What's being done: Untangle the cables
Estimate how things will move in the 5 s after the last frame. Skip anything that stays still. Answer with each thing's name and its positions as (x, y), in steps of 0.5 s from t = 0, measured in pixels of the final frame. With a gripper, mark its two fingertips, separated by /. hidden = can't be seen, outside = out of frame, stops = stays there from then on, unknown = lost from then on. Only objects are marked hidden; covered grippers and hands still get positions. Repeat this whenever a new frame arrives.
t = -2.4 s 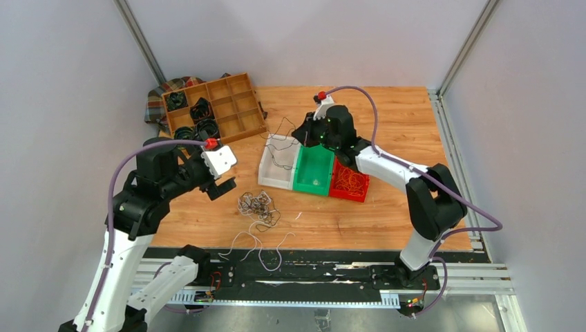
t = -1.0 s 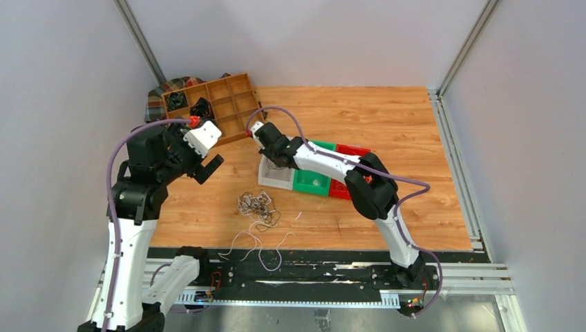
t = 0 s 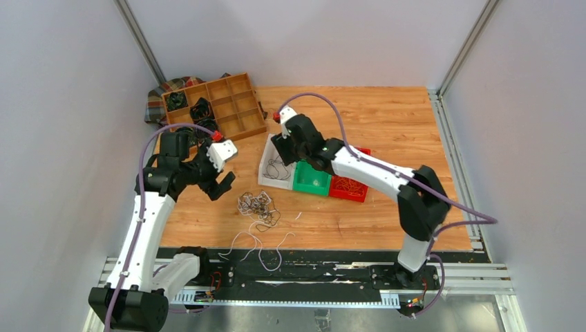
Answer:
long white cable: (257, 237) (257, 237) (257, 237) (257, 237) (257, 237) (256, 226) (253, 201) (252, 190) (251, 190) (246, 180) (238, 166)
robot's left gripper: (217, 166)/(231, 187) (235, 188)/(243, 208) (233, 186)/(240, 208) (220, 173)/(232, 193) (219, 170)/(233, 189) (219, 168)/(233, 188) (225, 167)/(237, 189) (237, 158)/(246, 191) (245, 164)/(252, 193) (247, 157)/(247, 157) (236, 140)/(236, 140)
robot's right gripper: (282, 154)/(295, 144) (290, 180)/(300, 174) (262, 234)/(268, 218) (238, 246)/(235, 229) (235, 246)/(234, 245) (241, 193)/(242, 192) (263, 156)/(264, 156) (258, 144)/(259, 143) (245, 143)/(245, 143) (251, 154)/(257, 139) (253, 178)/(261, 159)

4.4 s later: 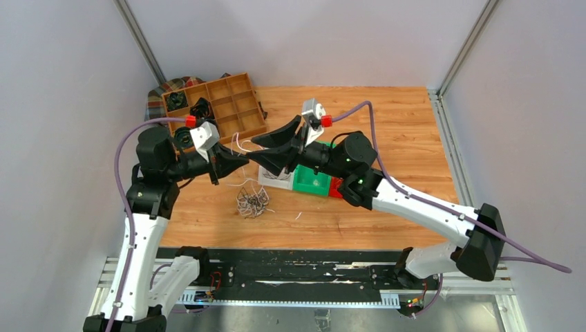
long white cable: (247, 182) (239, 168) (231, 154) (211, 130) (191, 105) (188, 106) (186, 107) (186, 113) (186, 118) (215, 158) (246, 201)
coiled white cable: (252, 202) (250, 202) (249, 203) (248, 200) (247, 197) (242, 202) (237, 206) (238, 207) (238, 208) (265, 208) (294, 207)
long thin dark cable: (252, 203) (250, 204) (248, 205) (248, 206) (248, 207) (242, 209) (236, 209) (236, 211) (236, 214) (268, 206) (302, 197)
thin dark cable: (252, 205) (250, 206) (247, 208) (248, 211) (249, 214) (242, 214) (235, 213) (234, 215) (234, 218) (266, 211) (301, 203)
robot's left gripper: (249, 160)/(249, 160) (237, 141)/(237, 141) (227, 123)/(227, 123) (215, 100)/(215, 100) (183, 53)/(183, 53) (157, 36)/(157, 36) (174, 58)/(174, 58) (175, 60)/(175, 60) (176, 67)/(176, 67) (200, 106)/(200, 106) (187, 127)/(187, 127)
robot's right gripper: (246, 152)/(251, 140) (255, 177)/(264, 157) (238, 183)/(242, 174) (237, 191)/(239, 186) (240, 206)/(244, 199) (248, 211)/(255, 198) (248, 201)/(252, 192) (240, 202)/(244, 190) (244, 190)/(245, 189) (280, 171)/(280, 170) (318, 173)/(318, 172)

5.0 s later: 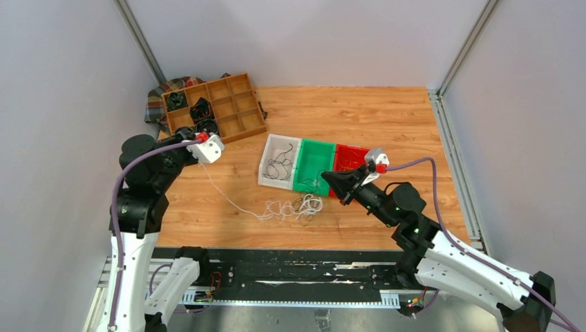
long white cable: (249, 205) (242, 205) (235, 204) (229, 204) (220, 202) (211, 199) (211, 199) (212, 200) (210, 200) (207, 209) (206, 206)
coiled white cable: (297, 207) (288, 208) (279, 209) (270, 209) (262, 207) (259, 200) (253, 195) (242, 188) (243, 188) (239, 213) (249, 217)
long thin dark cable: (306, 196) (295, 197) (284, 197) (274, 197) (261, 194) (249, 183) (245, 178) (238, 172) (235, 167) (231, 178) (239, 182)
thin dark cable: (304, 203) (294, 203) (283, 204) (273, 205) (261, 203) (252, 196) (250, 195) (243, 193) (238, 190) (234, 209) (245, 215)
robot's left gripper: (187, 130)/(187, 130) (209, 161)/(222, 182) (234, 165)/(243, 195) (258, 173)/(259, 198) (254, 170)/(254, 170) (244, 147)/(244, 147) (242, 142)/(242, 142) (234, 130)/(234, 130) (217, 107)/(217, 107) (230, 124)/(230, 124) (237, 135)/(237, 135)
robot's right gripper: (322, 172)/(323, 172) (317, 168)/(317, 168) (290, 171)/(290, 170) (268, 172)/(269, 172) (263, 172)/(264, 169) (263, 181)/(271, 166) (248, 182)/(255, 166) (245, 186)/(248, 180) (264, 206)/(266, 203) (271, 179)/(284, 162) (253, 167)/(266, 146)

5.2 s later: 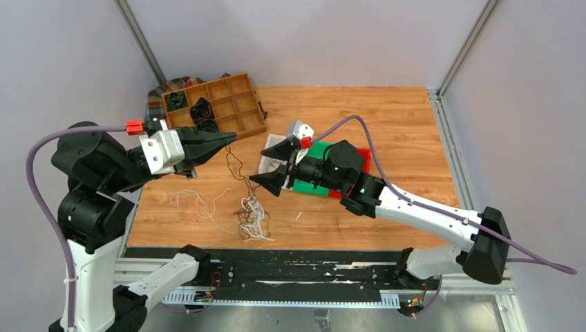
long white cable: (205, 205) (207, 207) (207, 207) (207, 207) (207, 207) (208, 208) (210, 210) (211, 211) (211, 211) (215, 212) (218, 213)
coiled white cable: (253, 218) (251, 201) (245, 205) (249, 205) (254, 209) (256, 220) (258, 233) (260, 246) (261, 246) (264, 250) (265, 252)
long thin dark cable: (243, 184) (241, 177) (237, 179) (239, 179) (239, 176) (240, 169) (241, 161) (242, 152) (241, 138) (239, 105) (234, 83)
thin dark cable: (249, 217) (245, 205) (239, 207) (244, 207) (246, 208) (245, 206) (242, 202) (240, 199) (246, 198) (261, 201) (269, 205)
robot's left gripper: (237, 135)/(237, 135) (236, 135)/(236, 135) (235, 134)/(235, 134) (238, 135)/(238, 135) (234, 130)/(234, 130) (230, 115)/(230, 115) (222, 97)/(222, 97) (228, 82)/(228, 82) (228, 76)/(228, 76) (209, 41)/(209, 41) outside
robot's right gripper: (249, 177)/(259, 154) (250, 181)/(259, 156) (244, 177)/(254, 152) (231, 175)/(241, 151) (235, 182)/(241, 167) (246, 198)/(252, 187) (260, 193)/(272, 178) (249, 170)/(260, 144) (226, 164)/(231, 152) (247, 183)/(249, 181) (260, 194)/(260, 194)

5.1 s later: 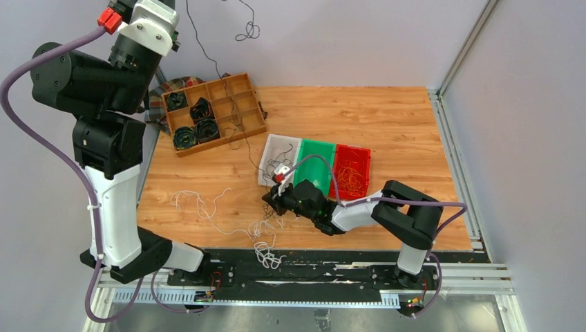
long thin dark cable: (232, 78) (216, 88) (200, 92) (197, 23) (223, 60) (274, 144) (278, 154) (281, 161) stops
robot's left gripper: outside outside outside outside (199, 16)/(199, 16) (258, 92)/(258, 92) (270, 116)/(270, 116) (285, 134)/(285, 134) (283, 154)/(283, 154) (284, 152)/(285, 154) (281, 145)/(286, 167)
robot's right gripper: (262, 197)/(262, 197) (270, 205)/(271, 205) (277, 200)/(277, 199) (268, 209)/(283, 196) (271, 174)/(288, 159) (313, 167)/(328, 160) (321, 168)/(336, 163) (325, 172)/(339, 168) (330, 174)/(344, 171) stops

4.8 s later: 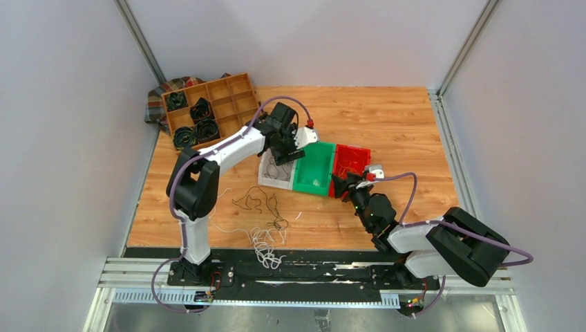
long white cable: (221, 214) (221, 214) (221, 214) (221, 214) (221, 214) (221, 214) (221, 214) (220, 211) (223, 209) (230, 214) (234, 216)
robot's left gripper: (282, 145)/(287, 161) (282, 141)/(285, 165) (283, 135)/(285, 144) (282, 143)/(282, 145) (282, 151)/(282, 152) (276, 144)/(282, 162) (263, 125)/(272, 150) (228, 126)/(244, 151) (227, 136)/(243, 161) (245, 169)/(253, 196) (249, 198)/(249, 198)
robot's right gripper: (333, 173)/(346, 171) (334, 174)/(346, 171) (333, 174)/(346, 171) (333, 174)/(345, 172) (334, 174)/(344, 172) (323, 173)/(338, 168) (273, 220)/(282, 202) (262, 237)/(264, 228) (261, 196)/(261, 196) (262, 196)/(262, 195) (269, 210)/(278, 198)

